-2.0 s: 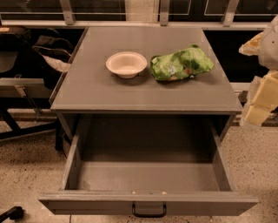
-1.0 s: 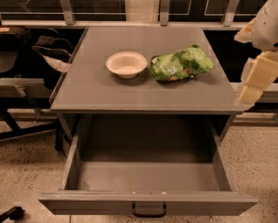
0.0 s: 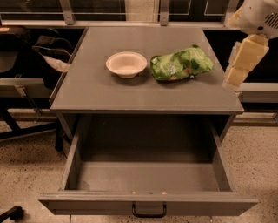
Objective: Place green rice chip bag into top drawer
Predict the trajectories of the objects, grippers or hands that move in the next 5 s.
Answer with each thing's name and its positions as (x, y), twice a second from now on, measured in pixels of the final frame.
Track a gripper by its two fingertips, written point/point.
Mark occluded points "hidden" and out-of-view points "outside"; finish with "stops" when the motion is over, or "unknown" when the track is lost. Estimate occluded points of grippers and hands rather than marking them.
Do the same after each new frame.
robot gripper: (226, 24)/(229, 88) (223, 17)/(225, 78) (219, 9)/(223, 68) (215, 9)/(219, 65) (211, 12)/(215, 64) (207, 17)/(210, 66) (203, 20)/(205, 66) (197, 25)/(199, 69) (191, 31)/(193, 72) (189, 37)/(192, 75) (186, 42)/(190, 78)

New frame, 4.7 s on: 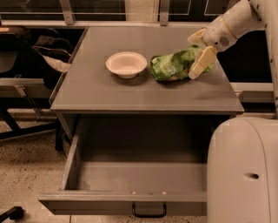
green rice chip bag: (182, 64) (182, 64) (181, 65) (181, 66) (179, 68) (179, 68) (180, 64) (184, 57) (192, 47) (195, 47) (198, 47)
robot gripper: (188, 40)/(192, 77) (185, 43)/(189, 79) (183, 46)/(187, 79) (181, 49)/(184, 78) (179, 54)/(181, 73) (180, 55)/(180, 72) (181, 51)/(180, 68) (185, 44)/(183, 61) (192, 34)/(190, 52) (196, 33)/(193, 52) (200, 32)/(195, 53)

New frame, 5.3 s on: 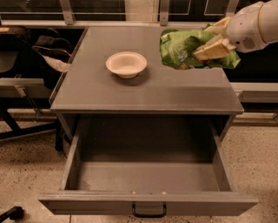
green rice chip bag: (198, 49) (199, 55) (198, 61) (195, 76) (194, 81) (191, 89) (189, 102) (190, 113) (191, 125) (190, 136) (188, 145)
robot gripper: (199, 34)/(194, 55) (202, 39)/(196, 61) (202, 45)/(195, 68) (199, 59)/(194, 83) (198, 64)/(194, 88) (196, 72)/(191, 97) (194, 86)/(189, 111) (194, 98)/(188, 121) (194, 110)/(187, 131) (192, 123)/(185, 142) (190, 132)/(183, 150)

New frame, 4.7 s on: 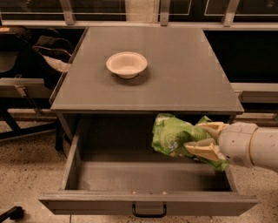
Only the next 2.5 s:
green rice chip bag: (189, 140) (188, 147) (185, 152) (183, 154) stops
robot gripper: (191, 127)/(184, 146) (189, 134)/(183, 152) (187, 139)/(180, 156) (185, 142)/(178, 158) (182, 144)/(175, 159) (185, 142)/(177, 157)

